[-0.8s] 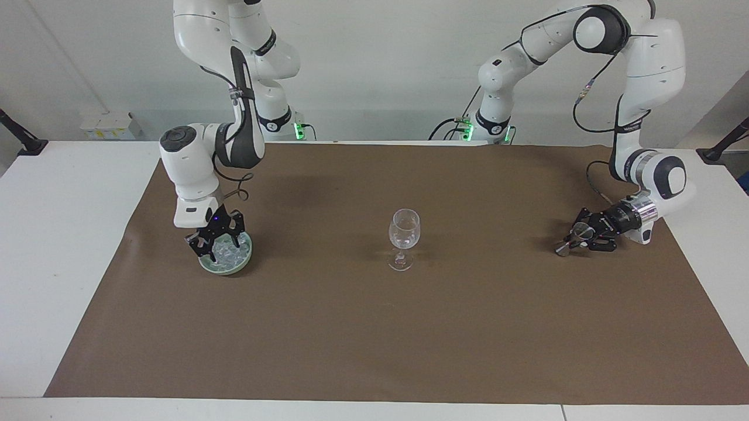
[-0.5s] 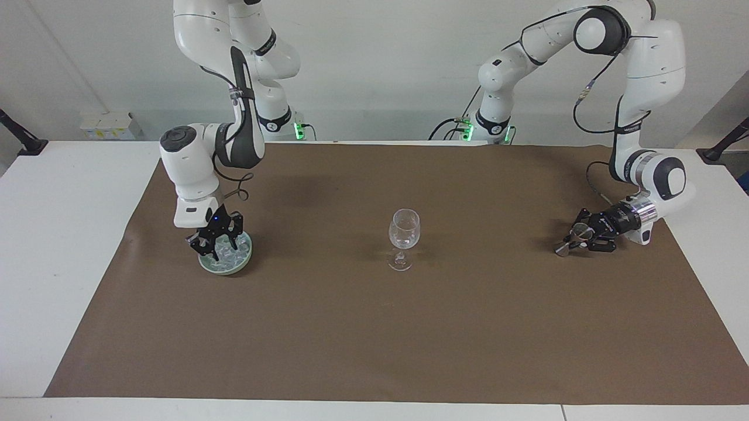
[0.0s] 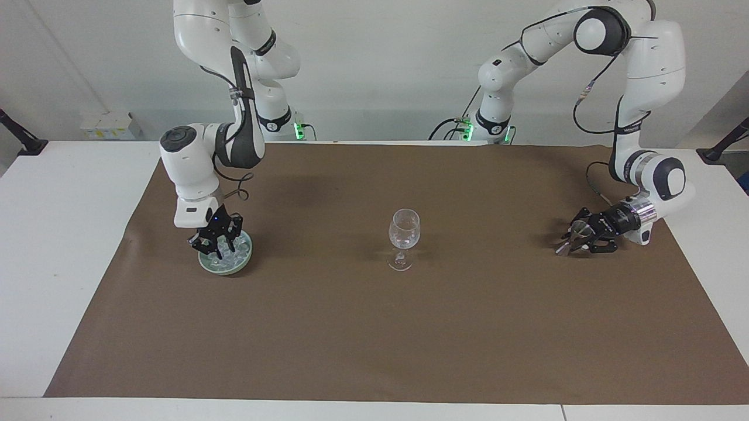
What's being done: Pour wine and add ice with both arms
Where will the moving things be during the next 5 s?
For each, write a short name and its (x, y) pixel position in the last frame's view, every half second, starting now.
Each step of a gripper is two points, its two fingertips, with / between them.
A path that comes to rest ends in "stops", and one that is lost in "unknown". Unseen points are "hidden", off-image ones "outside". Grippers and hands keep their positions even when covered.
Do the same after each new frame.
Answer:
clear ice cube: (226, 251) (226, 251) (220, 243) (218, 225) (258, 208) (321, 200) (368, 199) (391, 203) (399, 210) (404, 215) (406, 225)
robot's left gripper: (572, 250)/(565, 240) (584, 256)/(564, 231) (586, 254)/(566, 227) (594, 251)/(574, 224) (617, 244)/(595, 218) (631, 228)/(610, 204) (607, 211)/(601, 191) (588, 190)/(604, 179) (591, 181)/(623, 176) stops
robot's right gripper: (220, 258)/(231, 251) (222, 256)/(229, 252) (216, 246)/(224, 243) (214, 229)/(223, 227) (258, 209)/(268, 209) (323, 201)/(332, 201) (368, 203)/(376, 203) (390, 205)/(399, 204) (395, 213)/(404, 212) (401, 217)/(410, 216) (401, 217)/(413, 216)

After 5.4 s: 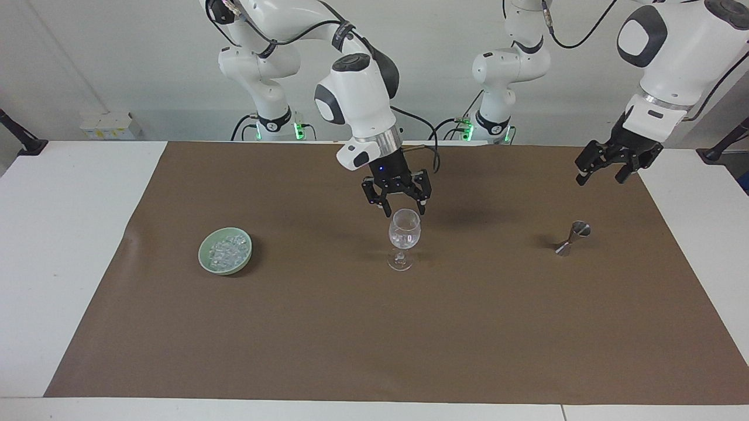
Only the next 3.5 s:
robot's right gripper: (391, 215)/(421, 213) (349, 223)/(386, 224) (274, 208)/(313, 214) (220, 197)/(260, 205) (191, 173)/(233, 181) (171, 150)/(214, 155) (169, 143)/(212, 147) (171, 142)/(213, 146)

